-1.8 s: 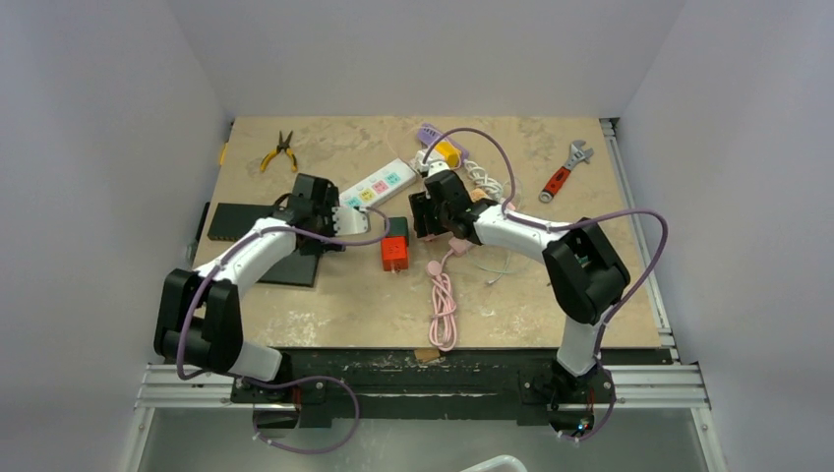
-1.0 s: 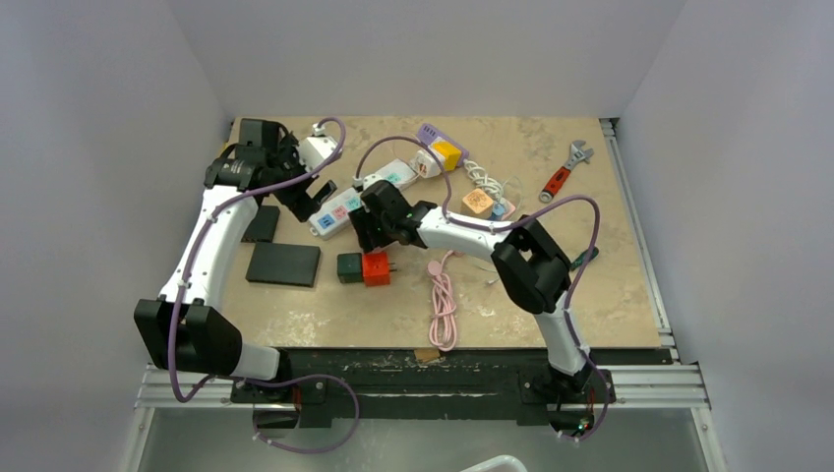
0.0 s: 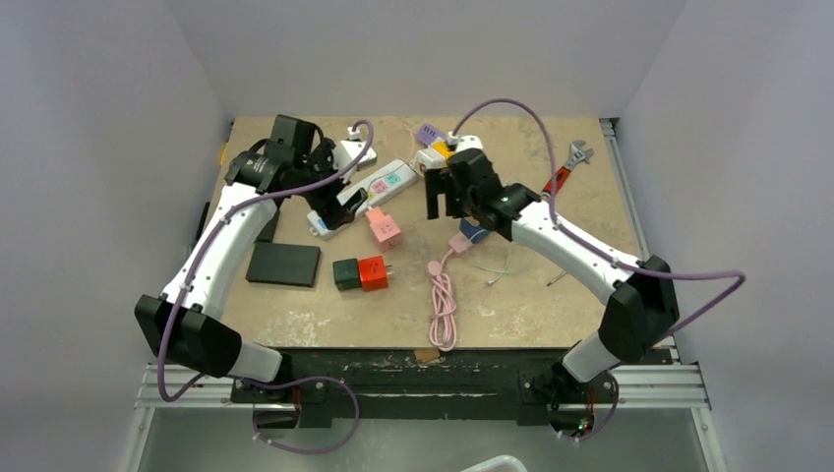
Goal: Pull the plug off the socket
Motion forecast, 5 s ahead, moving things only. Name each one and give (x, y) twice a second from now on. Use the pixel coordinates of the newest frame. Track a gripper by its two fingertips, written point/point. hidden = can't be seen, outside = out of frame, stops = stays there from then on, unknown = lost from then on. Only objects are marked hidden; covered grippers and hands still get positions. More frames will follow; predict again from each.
thin pale green cable: (496, 257) (496, 257) (496, 257) (496, 257) (496, 257) (496, 257) (491, 261) (501, 267) (510, 269) stops
robot's left gripper: (332, 185)/(354, 219) (394, 192)/(410, 226) (434, 190)/(455, 219) (458, 200)/(479, 229) (456, 204)/(479, 231) (460, 202)/(484, 228) (458, 201)/(481, 229) (458, 201)/(482, 229) (463, 210)/(485, 238) (471, 212)/(488, 231) (466, 210)/(482, 227)
robot's right gripper: (428, 205)/(466, 199) (494, 208)/(529, 218) (518, 198)/(547, 216) (519, 201)/(545, 220) (517, 200)/(543, 219) (517, 197)/(543, 215) (493, 231)/(519, 245) (514, 251)/(527, 258) (522, 239)/(549, 256) (525, 225)/(550, 242) (528, 210)/(556, 231)

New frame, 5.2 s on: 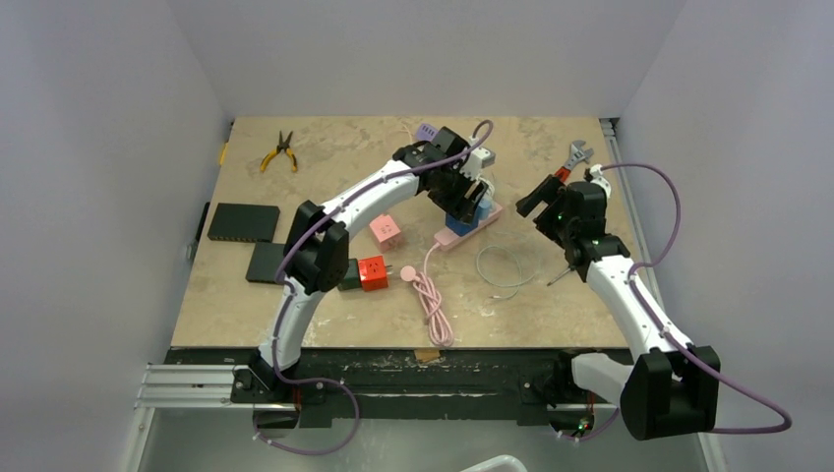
blue cube adapter: (463, 219) (468, 215) (472, 207) (478, 203) (485, 201) (479, 197) (457, 170) (442, 178) (441, 214) (427, 222) (431, 227)
pink power strip: (469, 226) (472, 224) (476, 218) (485, 212) (495, 208) (489, 203) (506, 214) (519, 223) (517, 222) stops
light blue charger plug: (485, 206) (489, 198) (492, 193) (496, 188) (500, 184) (494, 179) (507, 194) (518, 204) (515, 201) (512, 200) (508, 200)
bundled pink cord: (430, 305) (429, 312) (433, 306) (441, 305) (450, 307) (451, 305) (467, 311) (475, 316) stops
robot's left gripper: (454, 209)/(472, 222) (457, 210)/(478, 218) (465, 204)/(486, 209) (467, 203)/(489, 207) (471, 200)/(492, 201) (463, 196)/(484, 196) (453, 188)/(474, 185) (436, 167)/(456, 168) (423, 206)/(442, 219) (422, 209)/(437, 230) (409, 214)/(420, 238)
robot's right gripper: (519, 203)/(546, 224) (474, 220)/(496, 236) (450, 224)/(471, 238) (457, 220)/(471, 233) (477, 226)/(483, 232) (475, 222)/(480, 228) (482, 225)/(487, 230) (502, 244)/(508, 250) stops

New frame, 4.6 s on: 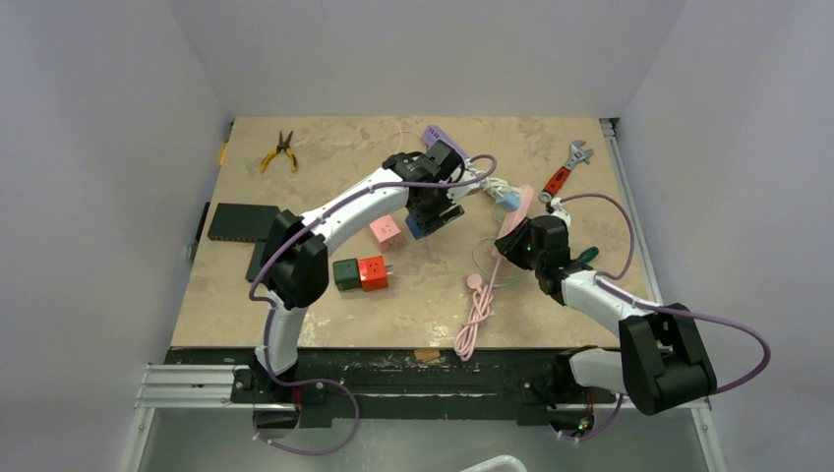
blue cube adapter: (422, 223) (434, 228) (440, 230) stops
pink power strip: (515, 220) (513, 219) (508, 221) (499, 224) (497, 226) (497, 226) (496, 226) (494, 228) stops
bundled pink cord: (474, 317) (476, 319) (478, 321) (481, 325) (486, 326) (493, 326) (498, 326) (502, 325) stops
robot's left gripper: (416, 209)/(429, 231) (408, 214)/(421, 247) (431, 187)/(440, 227) (466, 172)/(467, 212) (481, 176)/(478, 210) (476, 185)/(475, 206) (482, 181)/(481, 198) (478, 185)/(477, 202) (477, 198)/(477, 213) (479, 205)/(481, 228) (467, 212)/(471, 234)

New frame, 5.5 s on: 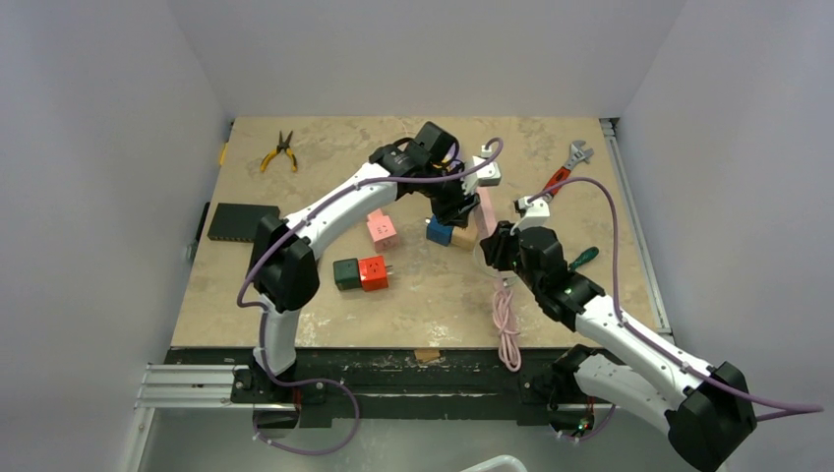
pink power strip: (490, 226) (488, 227) (483, 229) (480, 238) (496, 249) (496, 245) (493, 233) (487, 231) stops
bundled pink cord: (507, 327) (508, 327) (503, 328) (489, 332) (489, 332) (491, 335) (497, 341) (501, 344) stops
purple power strip: hidden hidden hidden hidden (451, 156) (451, 158) (453, 163) (454, 167) (456, 170) stops
robot's left gripper: (463, 208)/(467, 223) (465, 208)/(468, 226) (464, 213)/(465, 214) (458, 204)/(459, 205) (453, 201)/(454, 202) (440, 175)/(453, 210) (443, 186)/(443, 187) (446, 168)/(451, 176) (449, 187)/(451, 226) (455, 192)/(451, 226) (468, 204)/(467, 220)
robot's right gripper: (482, 241)/(492, 241) (484, 240)/(494, 240) (481, 243)/(491, 242) (460, 235)/(486, 232) (478, 242)/(505, 253) (469, 243)/(487, 257) (484, 233)/(490, 236) (480, 230)/(487, 231) stops

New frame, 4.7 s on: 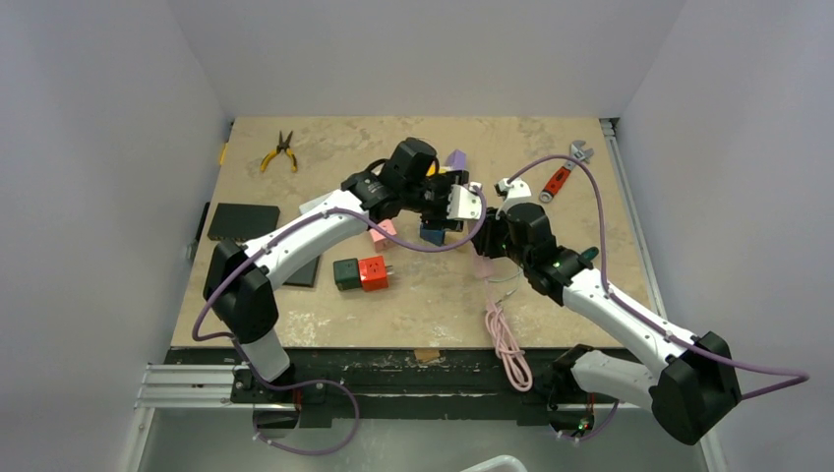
pink power strip: (481, 232) (484, 231) (484, 230) (477, 229) (471, 227) (498, 221) (507, 219) (500, 219) (490, 222) (491, 222) (504, 214)
bundled pink cord: (507, 347) (507, 347) (506, 345) (502, 340) (498, 335) (504, 333) (509, 331) (509, 331) (509, 331) (509, 331) (509, 323)
bundled white cord: hidden hidden hidden hidden hidden (477, 201) (484, 197) (478, 199) (470, 204) (469, 205) (463, 189)
robot's left gripper: (463, 195)/(460, 222) (464, 206)/(463, 229) (461, 206)/(462, 223) (461, 206)/(462, 217) (447, 203)/(448, 214) (425, 200)/(427, 211) (425, 209)/(427, 227) (445, 175)/(451, 213) (473, 164)/(473, 205) (478, 186)/(478, 192) (467, 155)/(468, 166)
robot's right gripper: (472, 234)/(481, 232) (474, 233)/(483, 231) (474, 231)/(482, 229) (472, 230)/(481, 228) (465, 225)/(473, 225) (492, 223)/(502, 224) (501, 220)/(510, 222) (493, 222)/(501, 223) (484, 225)/(492, 225) (484, 224)/(492, 224) (502, 207)/(512, 209)

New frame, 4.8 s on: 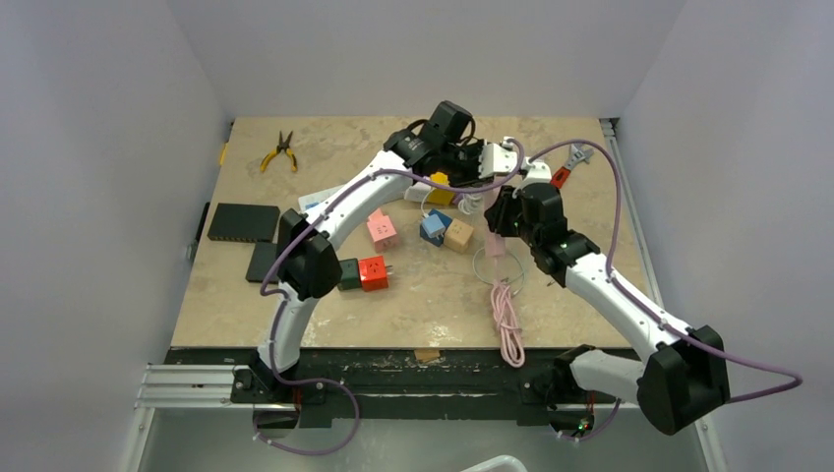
pink power strip: (494, 214) (526, 215) (543, 204) (552, 210) stops
bundled pink cord: (507, 323) (512, 322) (520, 301) (531, 298) stops
yellow and white cube adapters: (430, 188) (416, 167) stops
bundled white cord: (470, 201) (448, 166) (464, 178) (477, 195) (482, 201) stops
thin pale green cable: (498, 269) (490, 260) (491, 249) stops
robot's left gripper: (480, 171)/(480, 182) (440, 133)/(443, 144) (461, 140)/(466, 160) (428, 121)/(446, 155) (323, 145)/(353, 166) (308, 199)/(335, 219) (306, 208)/(334, 229) (306, 210)/(334, 231) (306, 210)/(333, 231) (306, 207)/(332, 231) (325, 238)/(331, 278)
robot's right gripper: (490, 212)/(499, 212) (525, 213)/(534, 216) (540, 204)/(550, 210) (521, 178)/(553, 194) (414, 208)/(447, 199) (357, 276)/(380, 247) (371, 293)/(384, 260) (374, 296)/(383, 271) (369, 296)/(383, 262) (367, 292)/(376, 272) (378, 278)/(388, 255)

